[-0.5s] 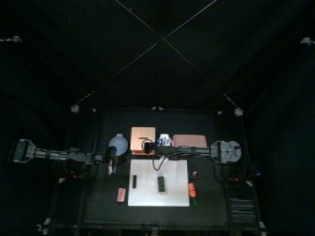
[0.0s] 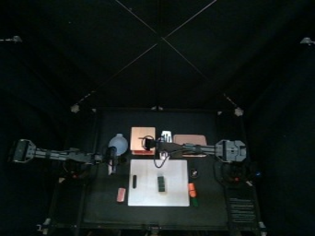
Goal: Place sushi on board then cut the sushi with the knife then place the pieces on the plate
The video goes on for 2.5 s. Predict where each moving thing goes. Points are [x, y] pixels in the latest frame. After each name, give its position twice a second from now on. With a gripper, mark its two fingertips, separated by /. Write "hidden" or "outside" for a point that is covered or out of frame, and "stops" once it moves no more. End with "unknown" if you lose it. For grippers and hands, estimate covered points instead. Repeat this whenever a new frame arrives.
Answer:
red plastic knife: hidden hidden [171, 157] [167, 160] [163, 164] [159, 167]
left gripper: [127, 159]/[127, 161] [127, 159]/[127, 161] [126, 159]/[126, 161] [133, 160]/[133, 165] [140, 161]/[140, 169] [147, 163]/[147, 173]
right gripper: [162, 147]/[162, 150] [166, 149]/[166, 152] [175, 158]/[174, 160] [173, 160]/[172, 163] [171, 163]/[171, 165] [169, 166]/[169, 168]

